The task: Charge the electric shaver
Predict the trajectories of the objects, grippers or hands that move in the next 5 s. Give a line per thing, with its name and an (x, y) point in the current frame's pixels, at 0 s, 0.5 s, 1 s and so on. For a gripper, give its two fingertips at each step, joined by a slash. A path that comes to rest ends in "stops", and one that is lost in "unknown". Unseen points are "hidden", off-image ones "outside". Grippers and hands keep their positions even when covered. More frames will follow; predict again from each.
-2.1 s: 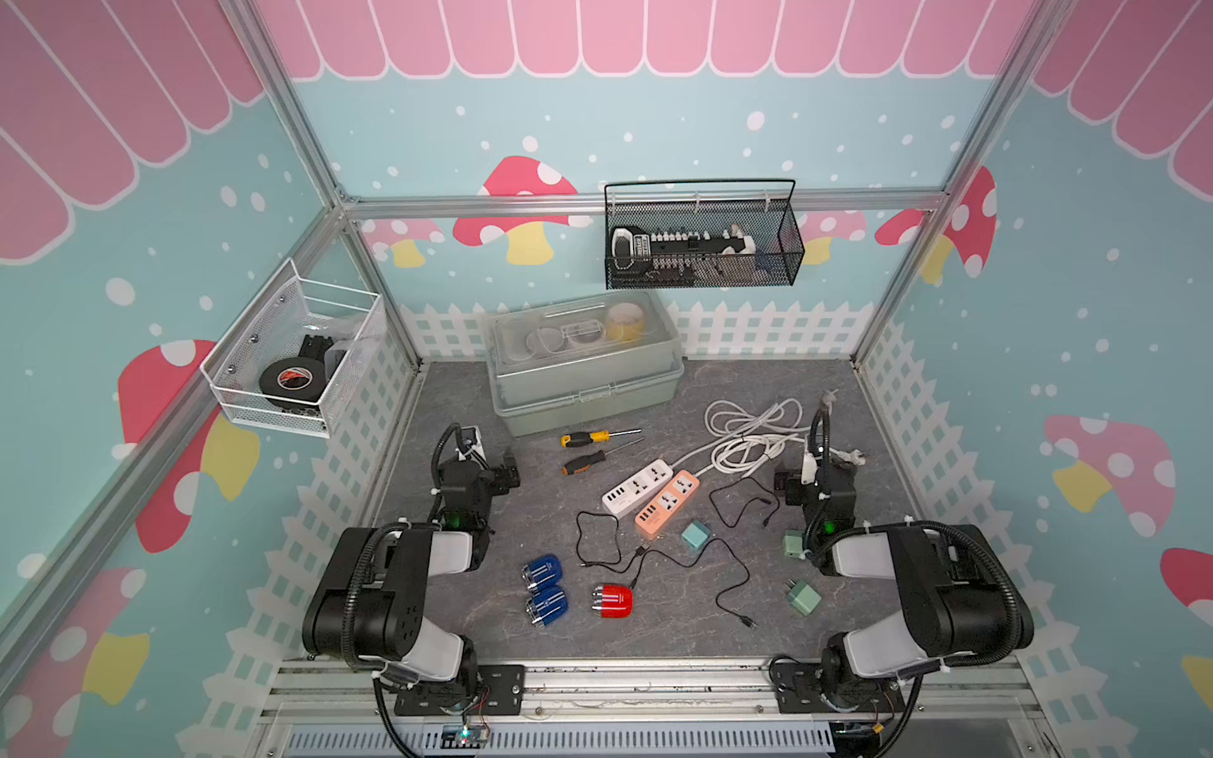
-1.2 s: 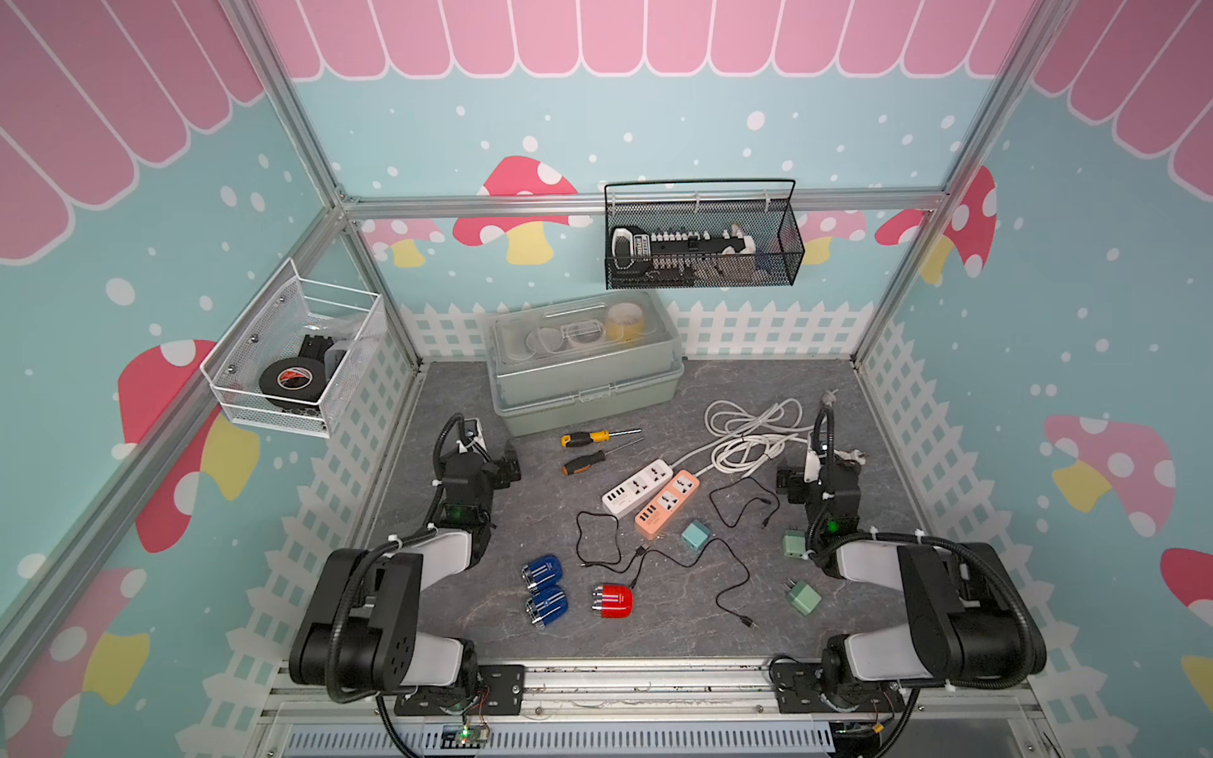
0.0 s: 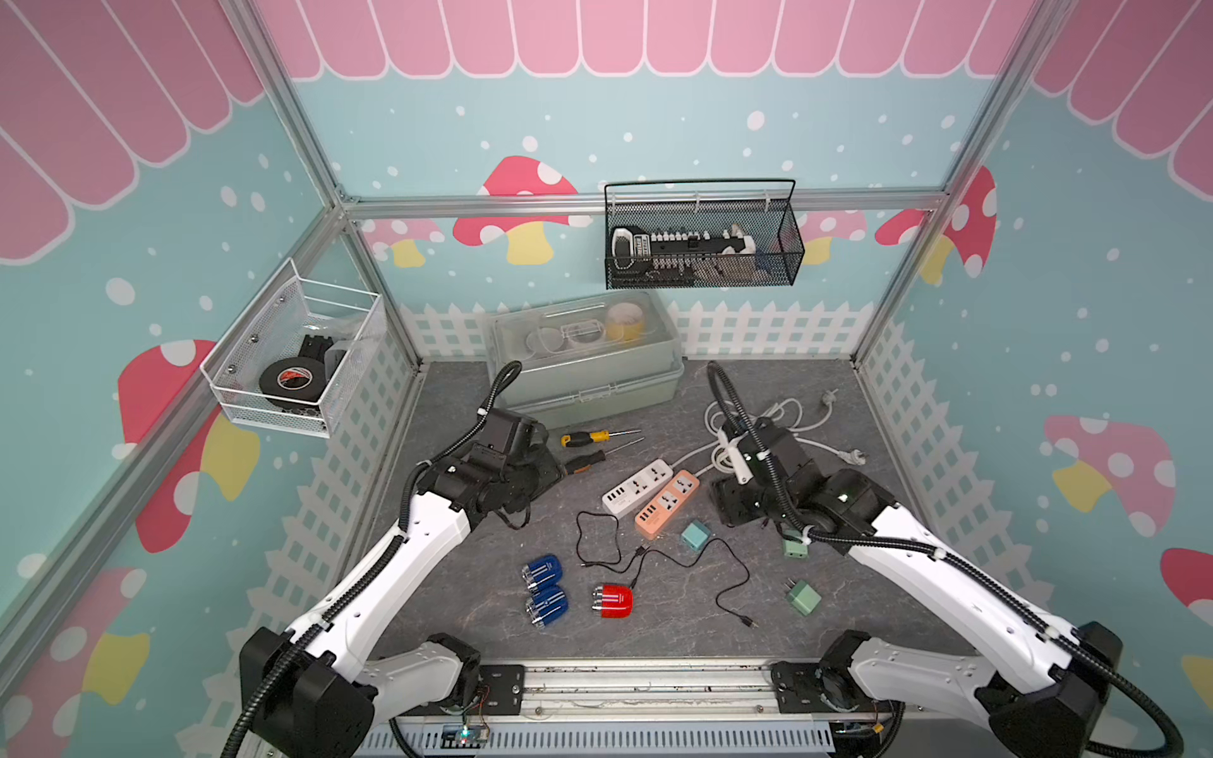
black charging cable: (603, 546) (603, 546) (603, 546) (597, 540) (577, 517) (548, 481) (574, 421) (598, 418) (606, 409) (599, 408) (604, 420)
robot's left gripper: (538, 483)/(561, 465) (576, 516)/(590, 506) (610, 537)/(628, 528) (613, 528)/(614, 528) (570, 487)/(570, 486) (567, 437)/(567, 437) (597, 386)/(598, 386) (627, 373)/(627, 373) (631, 367)/(631, 367) (621, 367)/(622, 367) (547, 413)/(566, 380)
robot's right gripper: (710, 491)/(743, 480) (654, 544)/(673, 528) (676, 524)/(697, 512) (684, 526)/(705, 516) (649, 528)/(667, 517) (625, 487)/(644, 480) (625, 435)/(646, 450) (624, 435)/(630, 473) (619, 422)/(619, 451) (630, 420)/(630, 421) (669, 402)/(669, 403)

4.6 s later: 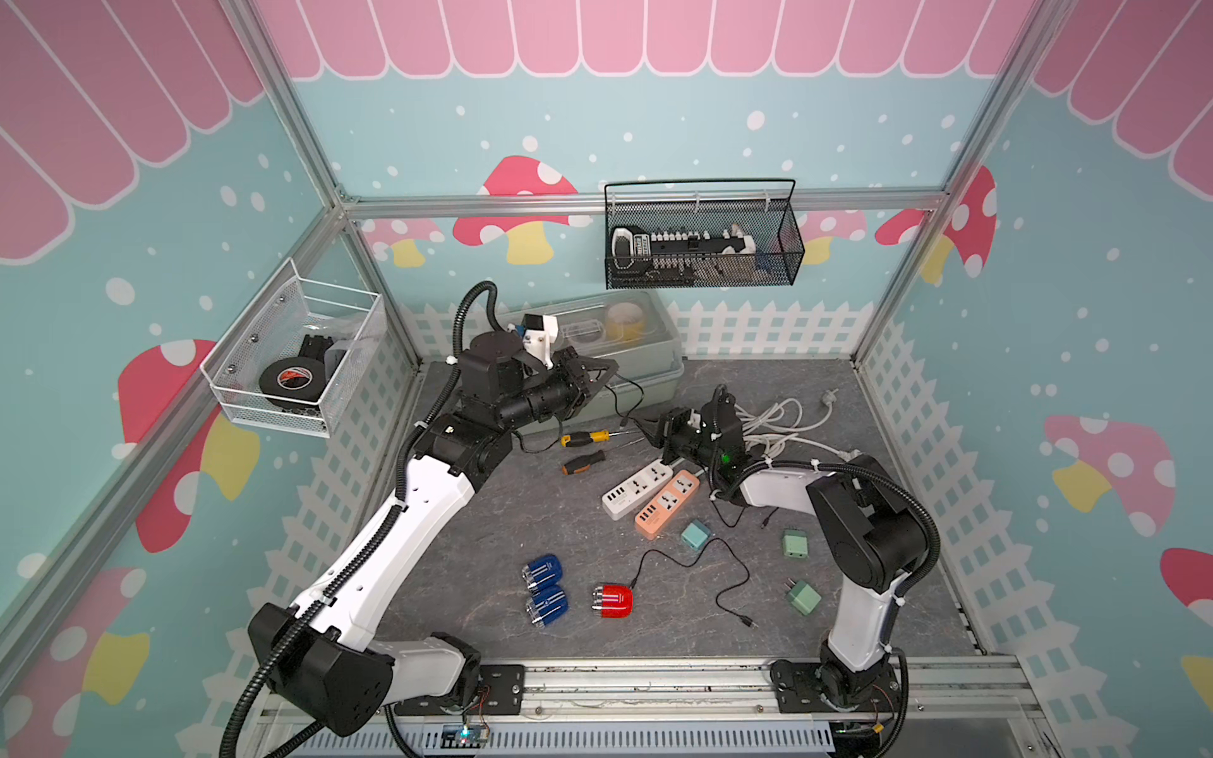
black charging cable: (597, 407) (605, 423) (619, 431) (633, 428) (633, 428) (634, 423) stops
robot's left gripper: (616, 366)/(616, 366) (538, 425)/(559, 390) (640, 433)/(652, 397) (669, 402)/(670, 381) (671, 405)/(672, 392) (677, 399)/(677, 398) (674, 396)/(674, 396) (674, 399)/(674, 399) (674, 399)/(674, 399) (673, 410)/(675, 392) (688, 408)/(690, 394)
robot's right gripper: (636, 418)/(635, 419) (678, 392)/(678, 393) (676, 389)/(676, 389) (677, 394)/(677, 395) (679, 389)/(679, 390) (679, 391)/(679, 393) (690, 382)/(689, 406) (691, 384)/(690, 398) (689, 390)/(688, 391) (693, 389)/(693, 390) (697, 385)/(697, 386)

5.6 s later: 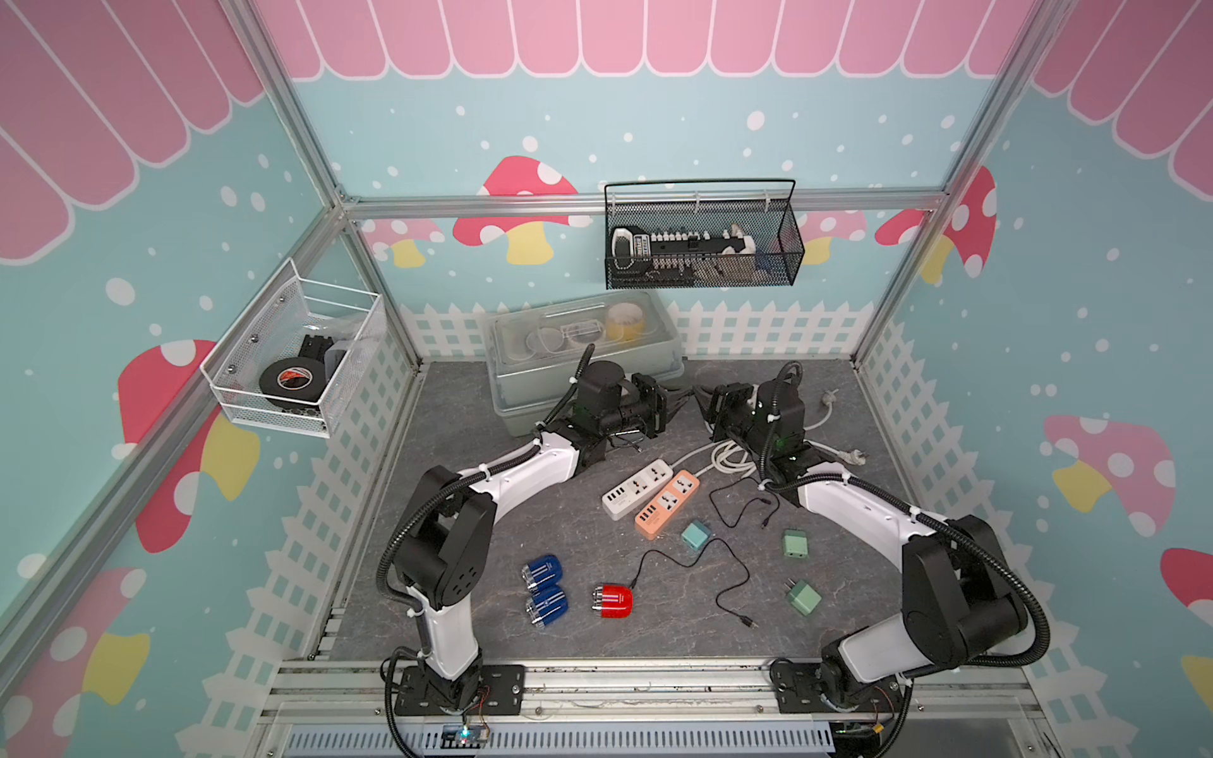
black charging cable: (644, 419) (644, 419) (636, 422) (616, 439) (602, 457) (598, 462) (597, 462) (597, 462) (599, 459) (601, 428) (611, 427)
teal USB adapter: (696, 534) (696, 534) (696, 534) (696, 534) (696, 534) (696, 534) (696, 534) (696, 534) (697, 508) (703, 423) (699, 381)
robot's left gripper: (689, 396)/(689, 390) (691, 393)/(691, 391) (686, 394)/(686, 393) (640, 416)/(640, 416) (616, 454)/(616, 453) (610, 460)/(610, 459) (609, 460)/(610, 459) (610, 460)/(610, 460) (611, 450)/(612, 449) (634, 397)/(634, 397) (651, 390)/(651, 389)
robot's right gripper: (695, 387)/(695, 387) (696, 387)/(696, 388) (700, 392)/(698, 414) (711, 480)/(731, 506) (692, 513)/(715, 536) (682, 516)/(704, 538) (686, 521)/(706, 540) (687, 524)/(704, 541) (693, 498)/(705, 510) (705, 408)/(710, 421) (706, 362)/(703, 373)

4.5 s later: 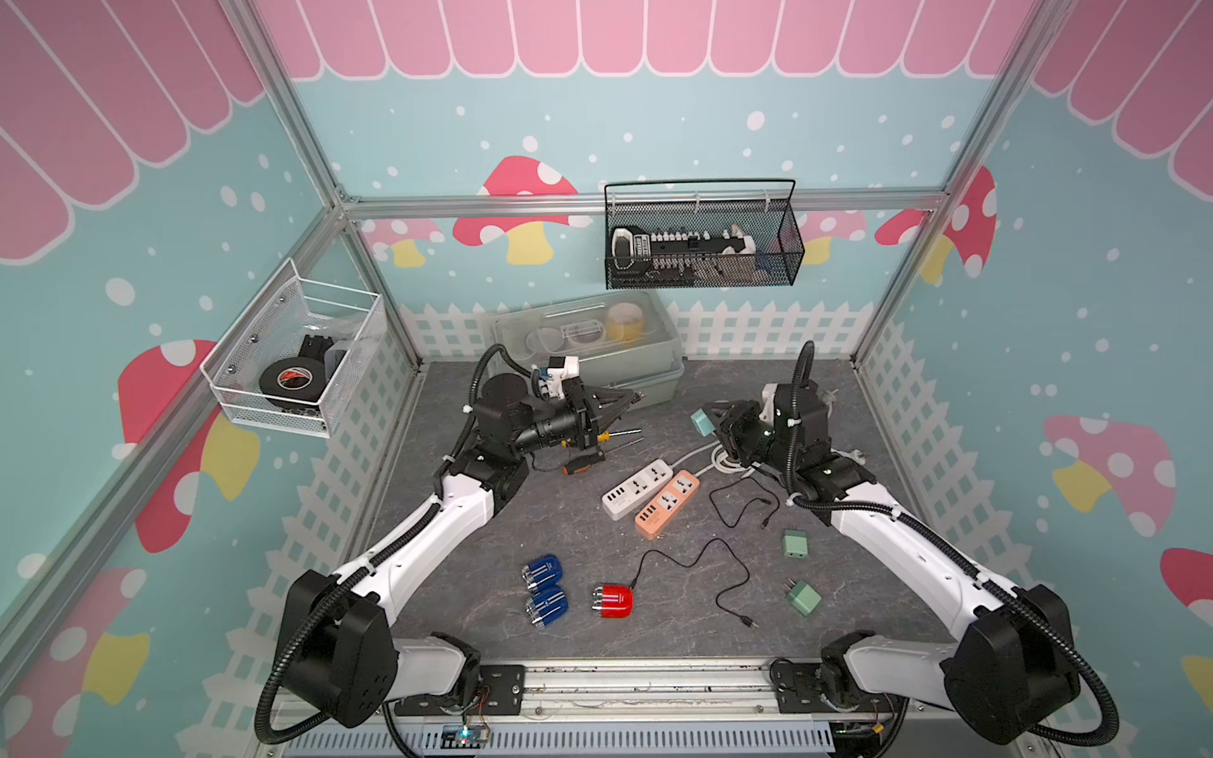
black charging cable: (601, 428) (611, 427) (622, 426) (610, 443) (599, 459) (632, 506) (662, 523) (673, 528) (680, 533) (687, 536) (689, 541)
teal USB adapter: (703, 423) (699, 381) (696, 371) (708, 406) (720, 440) (727, 488) (726, 501) stops
robot's left gripper: (634, 397)/(634, 397) (651, 390)/(651, 389) (664, 385)/(664, 384) (668, 387)/(668, 386) (662, 406)/(662, 405) (680, 493)/(681, 493) (697, 491)/(698, 491) (710, 493)/(710, 494) (714, 498)/(714, 498) (714, 503)/(714, 504) (718, 508)/(719, 508)
robot's right gripper: (705, 408)/(710, 421) (706, 362)/(703, 373) (706, 359)/(700, 371) (698, 369)/(693, 383) (717, 405)/(720, 422) (726, 483)/(735, 500) (725, 491)/(734, 508) (724, 489)/(732, 506) (725, 488)/(733, 505) (727, 493)/(736, 510) (731, 497)/(739, 515)

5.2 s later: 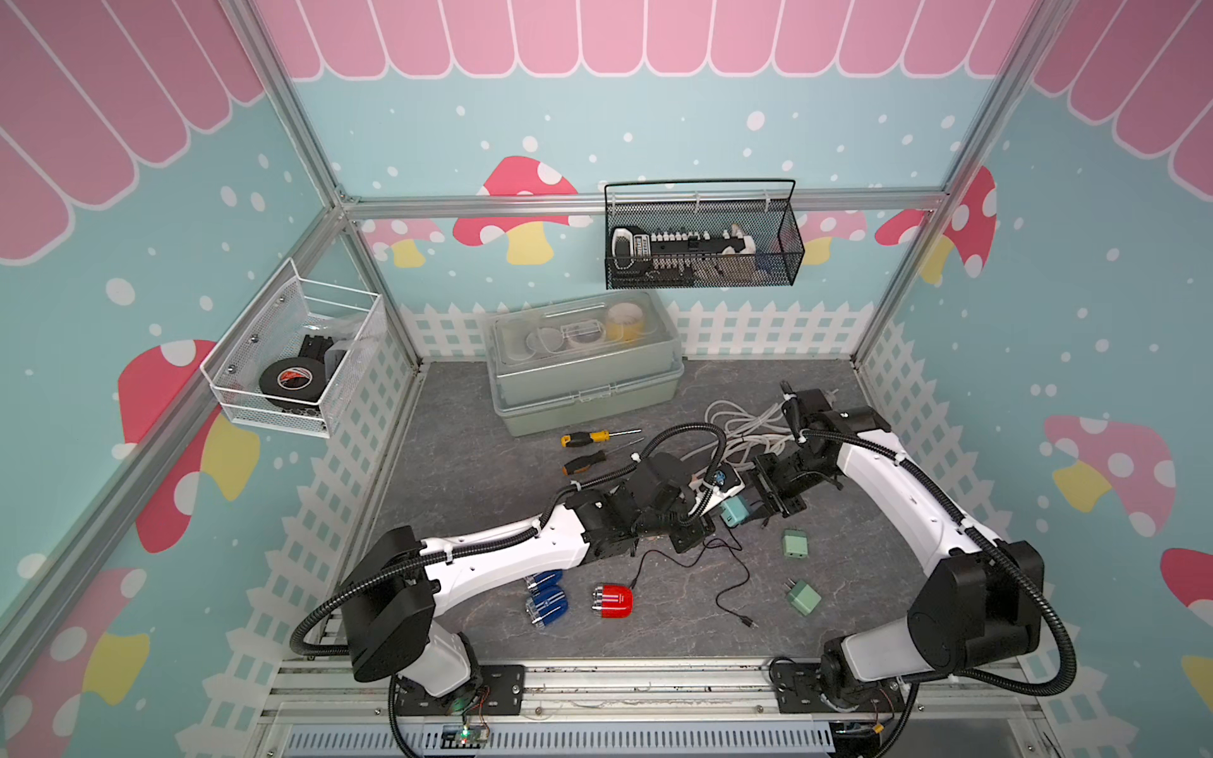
black charging cable: (690, 544) (692, 548) (688, 541) (670, 517) (646, 492) (655, 484) (655, 481) (635, 467) (588, 435) (616, 447) (632, 454)
teal USB adapter: (734, 510) (735, 514) (730, 508) (712, 488) (700, 452) (694, 442) (690, 442) (669, 430) (620, 397) hidden hidden
robot's left gripper: (719, 510)/(720, 511) (720, 513)/(721, 514) (721, 510)/(723, 513) (671, 459)/(696, 469) (664, 473)/(689, 461) (677, 455)/(699, 450) (682, 446)/(695, 444) (685, 441)/(693, 440) (612, 402)/(620, 400) (644, 438)/(653, 440) (668, 458)/(675, 463)
robot's right gripper: (731, 501)/(740, 518) (731, 504)/(740, 520) (729, 502)/(738, 519) (711, 482)/(718, 499) (697, 440)/(702, 457) (690, 433)/(693, 450) (689, 434)/(692, 451) (689, 431)/(691, 449) (716, 413)/(728, 445) (734, 415)/(758, 435) (762, 456)/(791, 466)

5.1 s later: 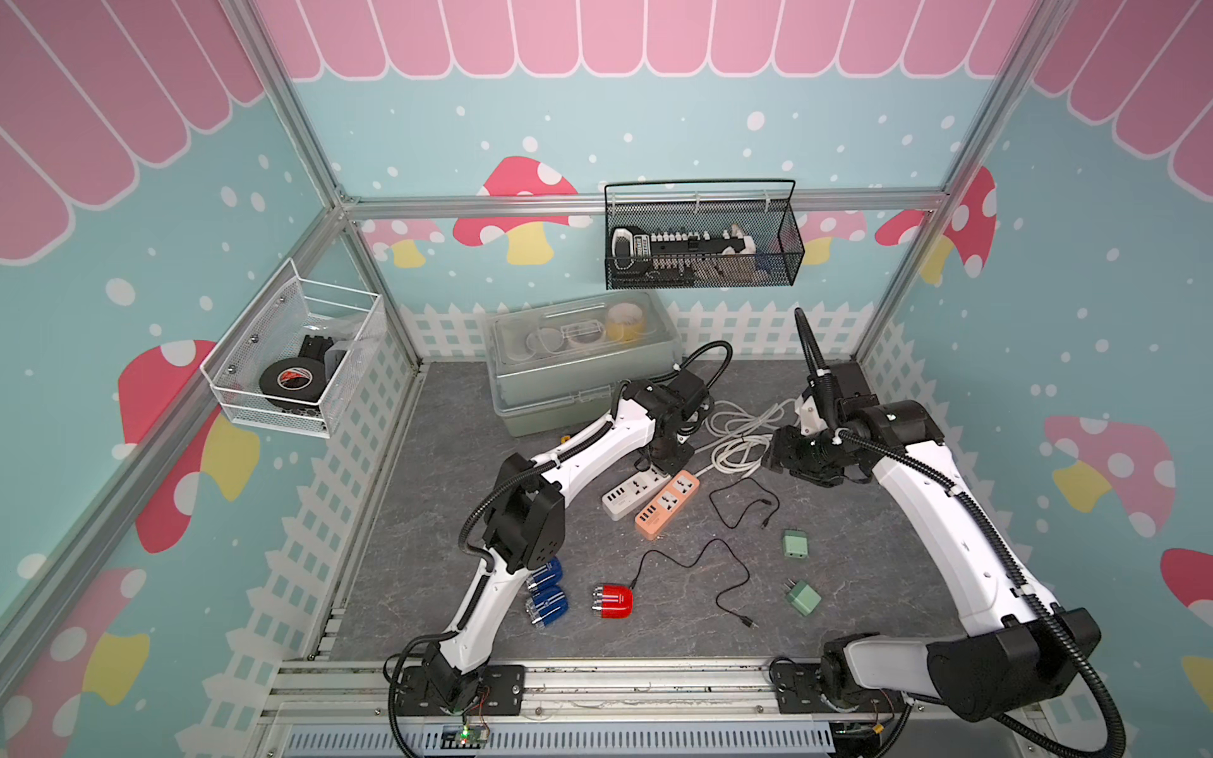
robot's left gripper: (663, 460)/(670, 465) (658, 465)/(663, 471) (655, 464)/(659, 471) (651, 456)/(656, 462) (653, 455)/(657, 462) (652, 456)/(660, 465) (655, 441)/(677, 461) (600, 425)/(627, 427) (510, 480)/(523, 460) (510, 504)/(518, 481) (513, 506)/(521, 483)
robot's right gripper: (764, 462)/(793, 471) (770, 483)/(799, 492) (775, 501)/(804, 511) (776, 511)/(804, 522) (776, 513)/(803, 524) (774, 512)/(804, 525) (770, 506)/(805, 521) (729, 461)/(758, 466) (611, 441)/(626, 433) (575, 454)/(589, 444) (569, 452)/(582, 442)

